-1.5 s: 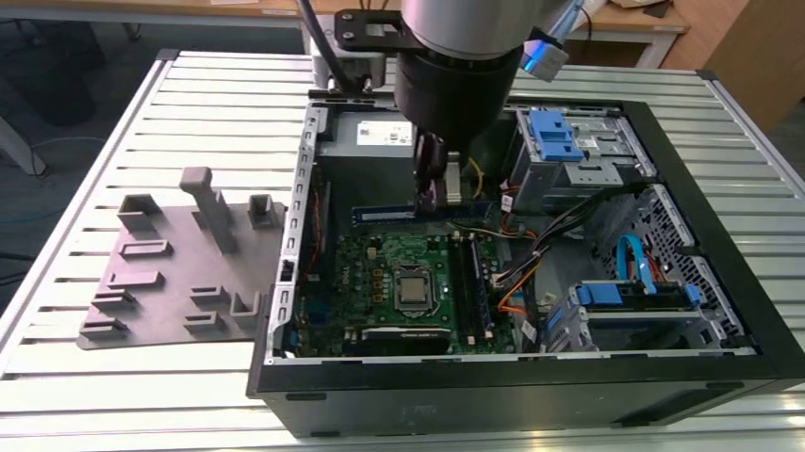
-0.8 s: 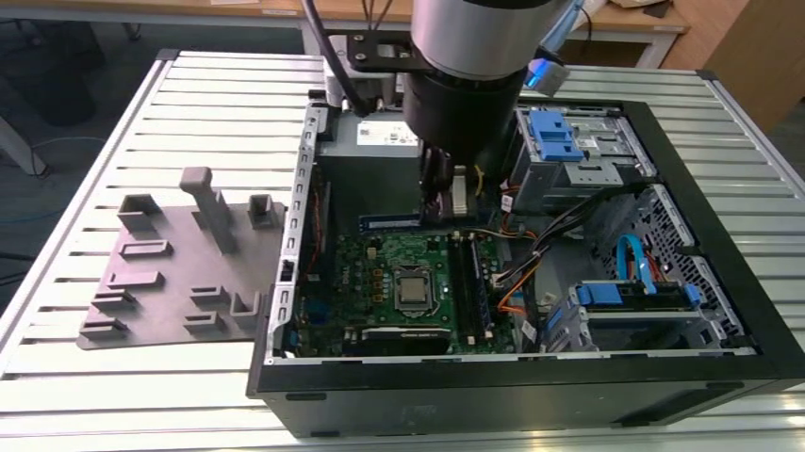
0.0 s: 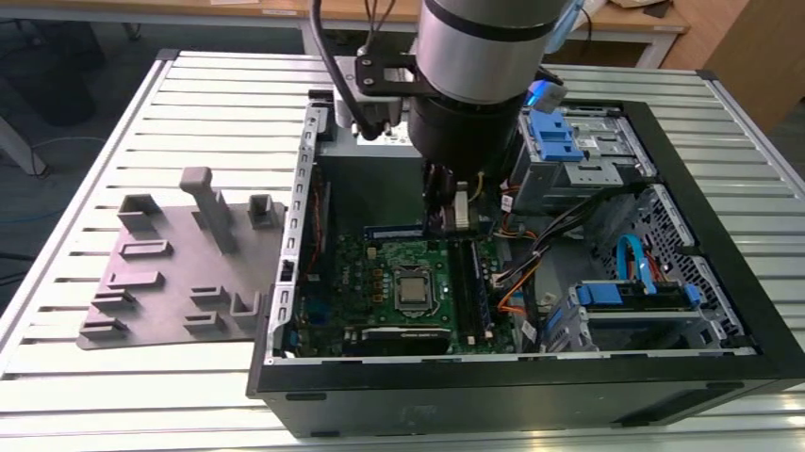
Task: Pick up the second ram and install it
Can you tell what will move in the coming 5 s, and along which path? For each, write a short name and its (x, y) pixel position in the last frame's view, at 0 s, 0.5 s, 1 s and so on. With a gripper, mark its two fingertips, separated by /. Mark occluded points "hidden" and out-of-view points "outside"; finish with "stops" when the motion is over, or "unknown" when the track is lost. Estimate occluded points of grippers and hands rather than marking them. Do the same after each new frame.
blue RAM stick: (434, 231) (435, 234) (436, 238) (438, 243) (440, 247) (442, 252) stops
gripper: (432, 230)/(432, 230) (434, 235)/(434, 236) (435, 240)/(435, 241) (437, 245)/(437, 245) (440, 250)/(440, 250) (442, 254)/(442, 255) stops

